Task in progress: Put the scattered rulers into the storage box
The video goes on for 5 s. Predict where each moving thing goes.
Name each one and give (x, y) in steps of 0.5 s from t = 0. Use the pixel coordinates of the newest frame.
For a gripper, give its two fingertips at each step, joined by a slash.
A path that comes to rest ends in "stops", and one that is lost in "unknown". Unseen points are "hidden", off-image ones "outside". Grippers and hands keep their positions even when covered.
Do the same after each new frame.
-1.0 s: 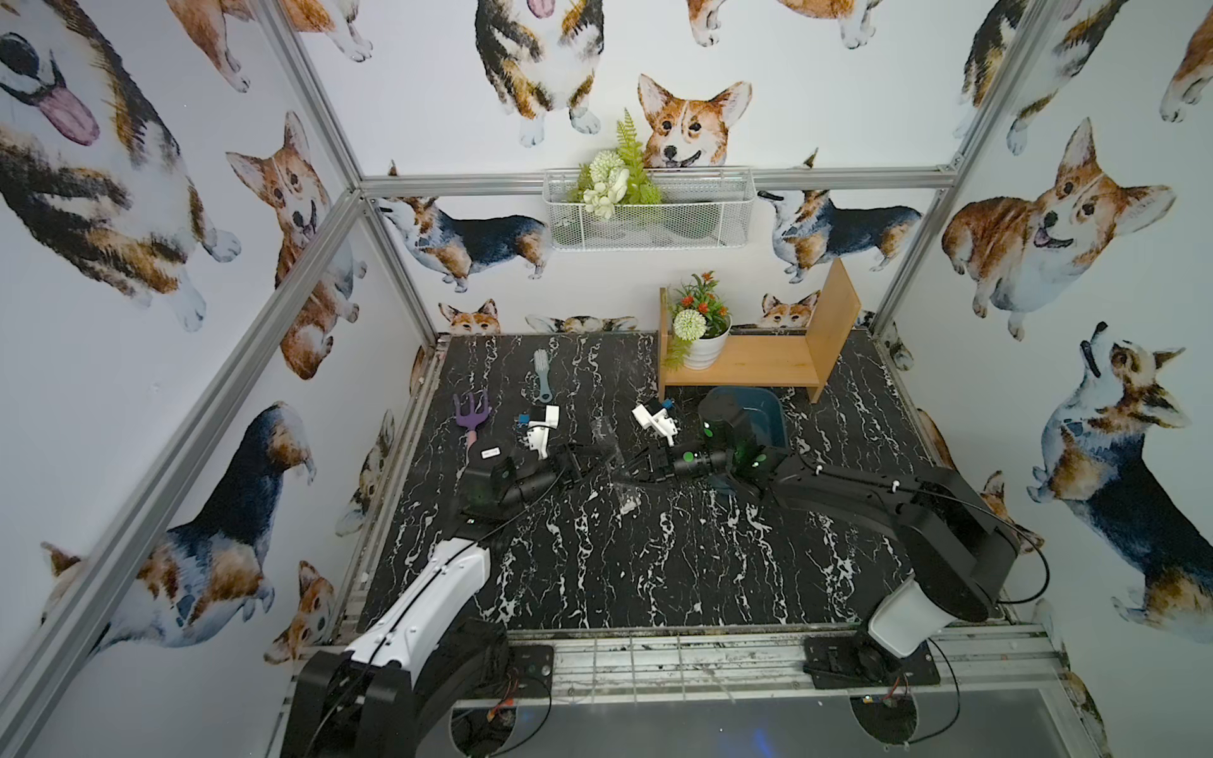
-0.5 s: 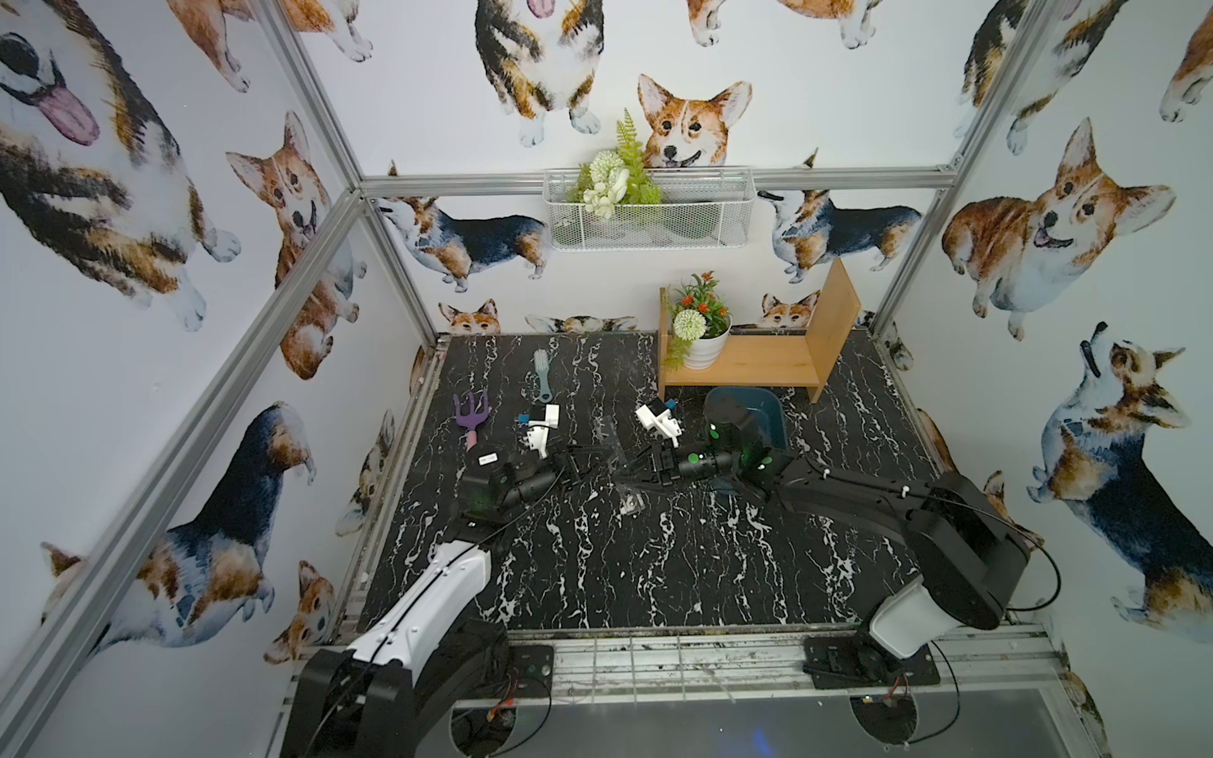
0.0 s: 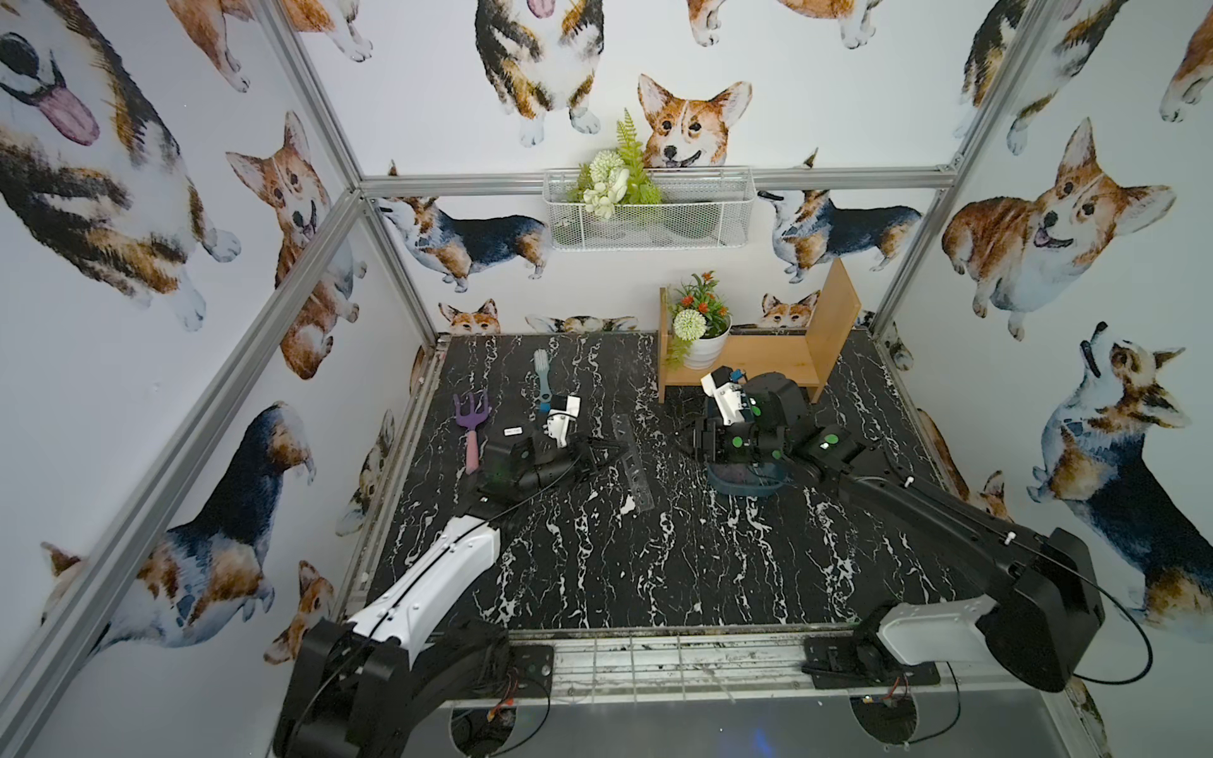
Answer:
translucent gray ruler: (633, 462) (674, 455) (717, 443) (736, 440) stops
left gripper: (627, 451)/(625, 445) (670, 441)/(669, 436) (714, 429)/(714, 424) (734, 423)/(734, 417) (735, 423)/(735, 416) (733, 425)/(733, 415) (732, 420)/(731, 404) (689, 418)/(687, 399) (627, 430)/(625, 411) (527, 478)/(523, 462) (539, 478)/(537, 462)
right gripper: (679, 453)/(680, 438) (721, 455)/(722, 439) (754, 463)/(756, 446) (768, 468)/(769, 452) (767, 470)/(768, 455) (765, 470)/(767, 454) (766, 465)/(766, 448) (776, 451)/(776, 431) (790, 451)/(792, 434) (798, 474)/(798, 459) (799, 484)/(799, 468)

